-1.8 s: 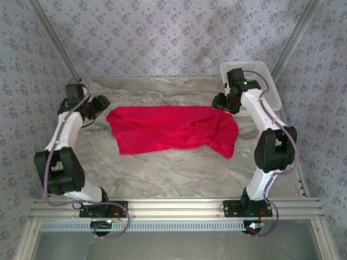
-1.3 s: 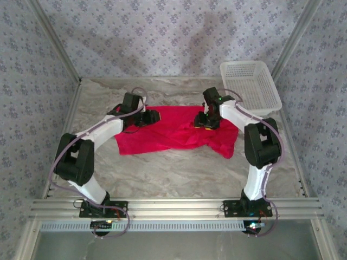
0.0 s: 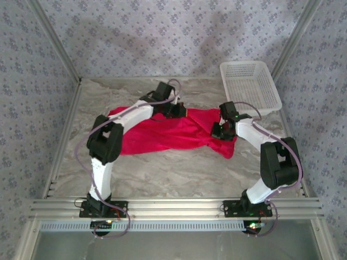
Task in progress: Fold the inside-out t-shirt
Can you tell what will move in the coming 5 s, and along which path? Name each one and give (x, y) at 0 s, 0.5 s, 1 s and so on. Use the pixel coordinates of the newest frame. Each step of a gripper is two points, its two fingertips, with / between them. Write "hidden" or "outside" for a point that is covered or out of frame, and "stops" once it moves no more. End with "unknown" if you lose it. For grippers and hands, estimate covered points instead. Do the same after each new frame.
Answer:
robot's left gripper: (186, 115)/(186, 115) (183, 111)/(183, 111) (182, 111)/(182, 111) (177, 114)/(177, 114) (173, 121)/(179, 120) (179, 129)/(179, 129) (186, 104)/(186, 104) (174, 130)/(174, 130) (174, 130)/(174, 130) (174, 128)/(174, 128) (176, 125)/(176, 125)
robot's right gripper: (214, 136)/(215, 136) (212, 143)/(213, 143) (184, 129)/(188, 131) (194, 123)/(199, 125) (196, 125)/(196, 125) (197, 128)/(197, 128) (206, 130)/(207, 130) (207, 132)/(208, 132) (193, 128)/(197, 130) (187, 133)/(188, 133) (191, 120)/(192, 120)

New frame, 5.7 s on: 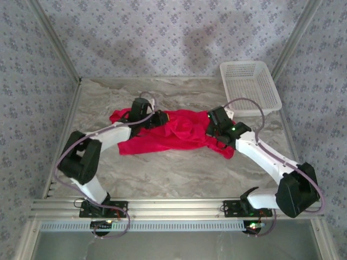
robot's left gripper: (167, 118)/(168, 118) (136, 118)/(140, 115) (113, 122)/(117, 116) (123, 118)/(127, 114) (164, 116)/(170, 115) (174, 126)/(179, 128) (175, 127)/(175, 127) (168, 101)/(168, 101) (161, 140)/(161, 140) (161, 144)/(161, 144) (158, 138)/(158, 138)
robot's right gripper: (215, 128)/(215, 129) (204, 126)/(211, 128) (175, 122)/(183, 123) (179, 120)/(179, 120) (198, 121)/(203, 123) (204, 121)/(213, 125) (196, 121)/(205, 125) (194, 130)/(196, 131) (200, 123)/(203, 124) (177, 130)/(185, 131) (183, 117)/(183, 118)

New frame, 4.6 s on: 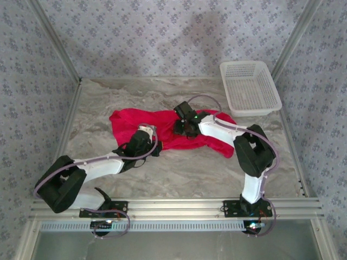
red t-shirt: (172, 131) (173, 131) (173, 131) (172, 131) (172, 131) (172, 131) (173, 131) (174, 131) (174, 131) (177, 134) (179, 138)
robot's left gripper: (161, 143)/(161, 143) (157, 136)/(157, 136) (163, 136)/(163, 136) (165, 136)/(165, 136) (165, 136)/(165, 136) (156, 132)/(163, 132) (114, 119)/(119, 114) (119, 110)/(124, 105) (124, 108)/(124, 108) (129, 118)/(129, 118) (125, 132)/(128, 130)
robot's right gripper: (177, 130)/(185, 131) (187, 111)/(187, 111) (201, 127)/(204, 128) (188, 128)/(190, 128) (182, 133)/(189, 133) (187, 132)/(188, 132) (208, 109)/(208, 109) (210, 114)/(210, 114) (209, 115)/(209, 115) (216, 112)/(216, 112) (236, 123)/(236, 124)

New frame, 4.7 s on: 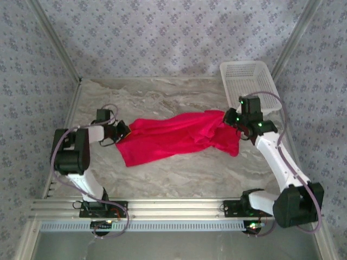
red t-shirt: (178, 136) (179, 140) (180, 143) (180, 143) (180, 143) (183, 123) (177, 84) (167, 79) (168, 110) (170, 142) (170, 148)
robot's left gripper: (130, 132)/(130, 132) (128, 125)/(133, 123) (140, 130)/(145, 131) (134, 131)/(142, 133) (138, 130)/(138, 130) (119, 91)/(119, 91) (86, 54)/(86, 54) (59, 32)/(59, 32) (63, 41)/(63, 41) (98, 90)/(106, 82) (119, 117)/(127, 109)
robot's right gripper: (226, 116)/(227, 116) (234, 123)/(235, 124) (234, 123)/(234, 123) (234, 122)/(234, 123) (235, 120)/(235, 120) (240, 89)/(241, 90) (255, 50)/(255, 50) (268, 38)/(268, 38) (265, 37)/(265, 37) (208, 61)/(218, 70) (203, 97)/(208, 100)

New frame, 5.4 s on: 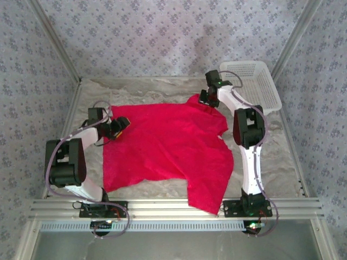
red t-shirt: (170, 148) (170, 148) (170, 148) (171, 145) (171, 144) (171, 144) (171, 144) (171, 143) (171, 143) (170, 136) (167, 125)
robot's left gripper: (122, 131)/(129, 124) (123, 132)/(130, 125) (123, 133)/(130, 126) (116, 138)/(121, 131) (118, 136)/(124, 129) (118, 136)/(123, 129) (118, 135)/(123, 129) (119, 135)/(125, 129) (122, 122)/(127, 117) (121, 115)/(125, 109) (118, 105)/(123, 99)
robot's right gripper: (201, 102)/(207, 104) (196, 95)/(203, 98) (201, 93)/(202, 93) (211, 69)/(215, 73) (200, 83)/(206, 86) (200, 97)/(208, 99) (203, 96)/(203, 96) (183, 69)/(191, 74) (194, 99)/(204, 104) (196, 106)/(206, 110) (196, 92)/(206, 96)

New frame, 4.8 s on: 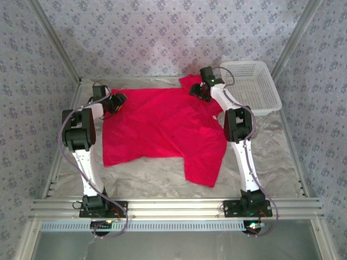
red t-shirt: (168, 126) (167, 124) (167, 124) (168, 124) (172, 121) stops
robot's left gripper: (121, 105)/(125, 99) (109, 104)/(119, 97) (108, 127)/(120, 119) (106, 152)/(116, 141) (107, 134)/(113, 126) (104, 144)/(106, 141) (106, 142)/(109, 139) (109, 139)/(109, 139) (106, 126)/(106, 126) (106, 140)/(106, 140) (104, 141)/(104, 141)
robot's right gripper: (193, 94)/(202, 98) (196, 94)/(208, 97) (193, 122)/(205, 123) (201, 140)/(214, 143) (207, 134)/(220, 138) (202, 128)/(215, 131) (201, 130)/(214, 132) (200, 129)/(213, 131) (208, 143)/(221, 145) (206, 174)/(219, 176) (211, 170)/(211, 170)

